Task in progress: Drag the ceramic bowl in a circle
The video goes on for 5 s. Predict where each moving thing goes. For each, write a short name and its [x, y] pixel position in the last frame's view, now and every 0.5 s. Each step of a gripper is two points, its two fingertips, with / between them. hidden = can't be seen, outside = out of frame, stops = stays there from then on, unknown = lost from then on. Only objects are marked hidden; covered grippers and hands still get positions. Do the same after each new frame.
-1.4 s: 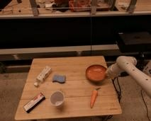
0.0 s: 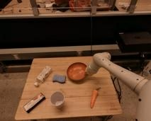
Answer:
brown ceramic bowl: [77, 72] [86, 73] [96, 74] [98, 69] [88, 66] [81, 73] [88, 75] [98, 74] [97, 71] [88, 71] [79, 71]
robot's right gripper: [85, 76]/[85, 75] [93, 81]/[92, 81] [106, 83]/[105, 82] [105, 74]/[105, 73] [95, 71]/[94, 70] [88, 78]/[88, 78] [95, 82]/[94, 82] [107, 81]/[106, 80] [106, 75]/[106, 74] [94, 72]/[94, 72] [87, 75]/[86, 75]

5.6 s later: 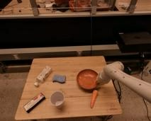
brown ceramic bowl: [88, 80] [100, 80] [97, 69] [88, 61] [85, 66] [87, 76] [93, 80] [98, 71] [91, 71] [78, 75] [80, 78]
robot's right gripper: [97, 84]/[96, 83] [109, 83]/[108, 83] [105, 73]/[104, 73] [98, 66]/[97, 65] [93, 70]/[92, 69] [96, 81]/[95, 81] [103, 83]/[102, 82] [106, 77]/[105, 76] [98, 76]/[97, 75] [86, 78]/[85, 78] [87, 81]/[86, 81]

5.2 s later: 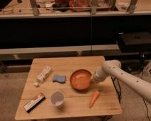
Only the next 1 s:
brown ceramic bowl: [81, 80] [86, 75] [90, 70]
robot's right gripper: [91, 83]/[90, 82] [103, 83]/[102, 83] [101, 75]/[100, 74]

